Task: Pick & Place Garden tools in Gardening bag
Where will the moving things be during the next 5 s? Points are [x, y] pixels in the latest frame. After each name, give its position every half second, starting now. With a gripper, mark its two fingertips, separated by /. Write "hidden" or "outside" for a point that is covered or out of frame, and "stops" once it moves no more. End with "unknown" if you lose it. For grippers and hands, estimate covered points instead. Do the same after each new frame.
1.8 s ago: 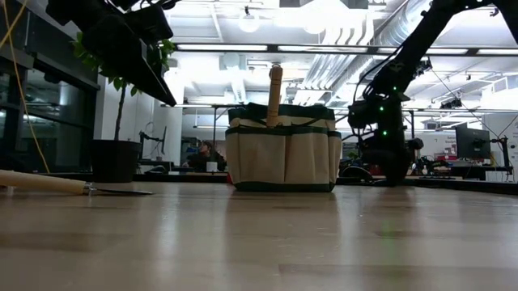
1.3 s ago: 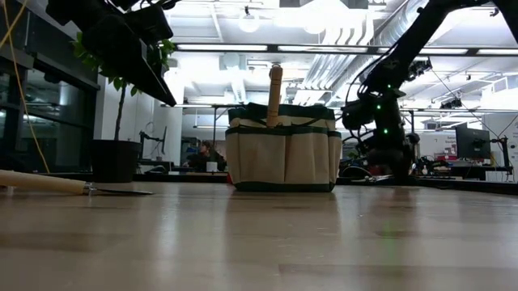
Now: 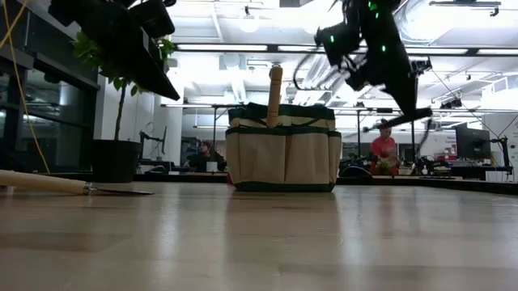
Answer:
green-handled pruning shears: [398, 120] [365, 78] [331, 35] [311, 10] hidden hidden hidden hidden hidden hidden hidden
robot's left gripper: [179, 97]/[168, 85] [195, 78]/[184, 61] [207, 67]/[194, 49] [244, 1]/outside outside outside outside outside outside outside outside
robot's right gripper: [415, 118]/[415, 118] [408, 90]/[409, 90] [336, 41]/[337, 43] outside outside outside outside outside outside outside outside

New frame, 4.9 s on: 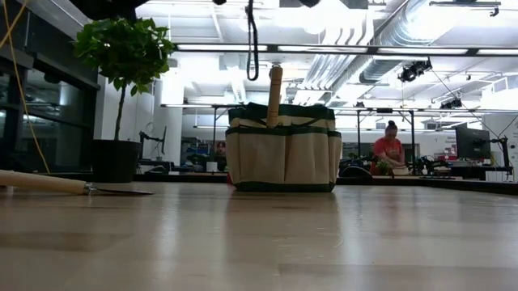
green-handled pruning shears: hidden hidden [257, 8] [258, 11] [260, 14] [259, 14] [257, 11] [255, 6] [257, 10] [255, 10] [246, 32]
robot's left gripper: outside outside [256, 2]/outside [257, 9]/[257, 4] [258, 11]/[257, 6] [258, 11]/[257, 6] [257, 11]/[257, 5] [256, 4]/outside [256, 6]/[256, 0] [257, 7]/outside [257, 11]/outside
robot's right gripper: outside outside outside [283, 19]/[276, 6] [283, 17]/[276, 4] [274, 7]/outside [281, 24]/outside [274, 28]/[256, 2] [266, 19]/[261, 10] [264, 15]/[261, 11] [261, 10]/[261, 10]

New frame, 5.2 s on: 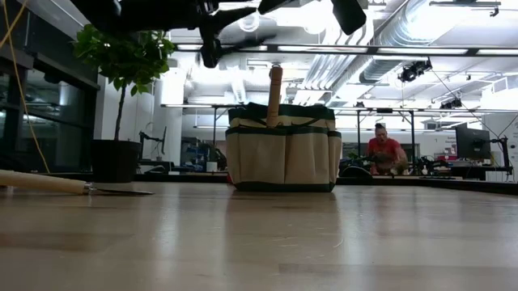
green-handled pruning shears: [241, 46] [250, 187] [253, 189] [254, 189] [254, 189] [254, 189] [253, 190] [252, 190] [263, 157] [276, 115] [290, 74]
beige and green gardening bag: [283, 149] [284, 149] [284, 149] [284, 149] [284, 149] [283, 149] [282, 149] [282, 149] [288, 151] [296, 153] [304, 156]
garden tool with wooden handle: [272, 120] [273, 120] [273, 120] hidden hidden hidden hidden hidden hidden hidden [287, 188]
robot's left gripper: [256, 8]/[256, 0] [250, 4]/[250, 4] [212, 90]/[212, 90] [186, 115]/[186, 115] [183, 116]/[183, 116] [183, 116]/[182, 116] [182, 116]/[182, 116] [181, 115]/[181, 115] [181, 115]/[181, 115] [181, 114]/[181, 114] [185, 111]/[185, 111]
robot's right gripper: [261, 10]/[261, 10] [261, 11]/[261, 10] [274, 45]/[275, 45] [263, 140]/[265, 140] [236, 154]/[255, 159] [235, 170]/[254, 172] [232, 184]/[253, 187] [238, 189]/[251, 191] [236, 180]/[239, 180] [230, 133]/[233, 134] [273, 66]/[275, 68]

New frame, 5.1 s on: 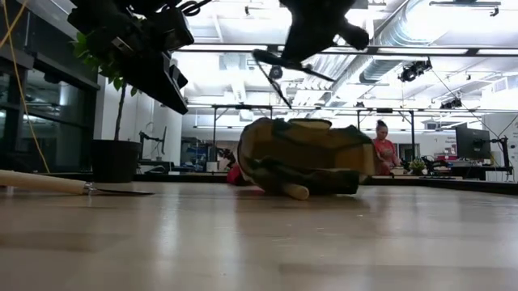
green-handled pruning shears: [293, 65] [345, 86] [374, 95] [386, 94] [399, 93] [409, 92] [409, 94] [409, 96] [409, 97] [413, 93] [421, 81]
beige and green gardening bag: [306, 156] [307, 157] [308, 157] [308, 157] [308, 157] [308, 157] [307, 157] [304, 158] [300, 158] [280, 149] [236, 124]
garden tool with wooden handle: [287, 188] [287, 188] [287, 188] [287, 188] [287, 188] [287, 188] [285, 188] [280, 188] [275, 189] [245, 170] [174, 122]
robot's left gripper: [185, 111]/[185, 111] [186, 110]/[186, 110] [196, 102]/[196, 102] [229, 91]/[225, 89] [251, 106]/[246, 118] [258, 109]/[255, 124] [272, 119]/[270, 139] [264, 119]/[264, 136] [259, 137]/[259, 137] [261, 112]/[261, 112] [248, 71]/[248, 71]
robot's right gripper: [284, 63]/[287, 64] [336, 85]/[339, 85] [371, 94]/[373, 93] [398, 88]/[401, 87] [397, 87]/[400, 86] [395, 87]/[398, 86] [393, 87]/[396, 87] [395, 92]/[398, 92] [395, 92]/[398, 91] [398, 93]/[401, 92] [404, 77]/[407, 77]

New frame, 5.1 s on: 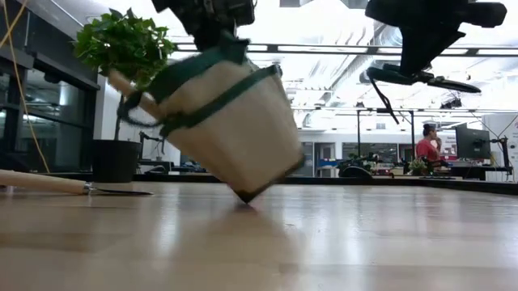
green-handled pruning shears: [422, 79] [420, 78] [418, 78] [417, 78] [414, 79] [412, 82] [405, 87] [386, 111] [336, 187] stops
beige and green gardening bag: [227, 119] [254, 129] [278, 138] [286, 144] stops
garden tool with wooden handle: [160, 112] [189, 123] [217, 130] [239, 124] [239, 124] [240, 123] [242, 123] [242, 123] [239, 123] stops
robot's left gripper: [249, 72]/[249, 72] [250, 91]/[250, 91] [259, 115]/[259, 115] [260, 125]/[260, 125] [260, 125]/[261, 124] [258, 128]/[263, 121] [253, 122]/[261, 113] [246, 111]/[252, 103] [243, 100]/[248, 92] [238, 103]/[242, 96] [227, 124]/[231, 119]
robot's right gripper: [405, 74]/[408, 74] [403, 72]/[406, 72] [403, 72]/[406, 72] [402, 72]/[405, 72] [401, 72]/[404, 72] [400, 72]/[403, 72] [400, 73]/[403, 73] [400, 72]/[400, 72] [404, 74]/[404, 74] [400, 88]/[400, 88] [380, 105]/[381, 105]

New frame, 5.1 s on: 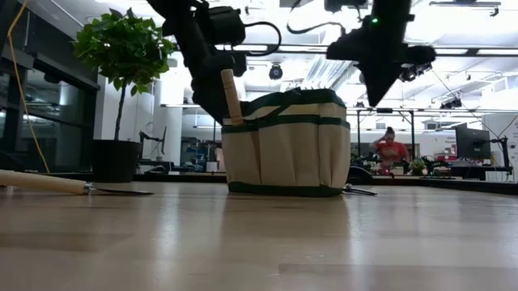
beige and green gardening bag: [286, 145] [275, 145] [264, 146] [260, 146] [256, 147] [247, 148] stops
garden tool with wooden handle: [237, 123] [231, 123] [225, 124] [222, 124] [221, 124] [216, 124] [214, 124] stops
robot's left gripper: [225, 126]/[229, 122] [216, 130]/[220, 127] [202, 128]/[206, 126] [197, 119]/[201, 117] [191, 104]/[196, 101] [183, 120]/[188, 118] [188, 121]/[194, 120] [192, 121]/[198, 121] [194, 114]/[199, 113] [200, 114]/[208, 111] [184, 130]/[192, 133]
robot's right gripper: [372, 108]/[372, 107] [350, 138]/[351, 138] [342, 144]/[343, 144] [334, 143]/[340, 145] [329, 169]/[344, 169] [318, 170]/[334, 172] [313, 172]/[328, 175] [312, 156]/[326, 160] [323, 145]/[337, 149] [326, 146]/[341, 150] [328, 148]/[343, 151]

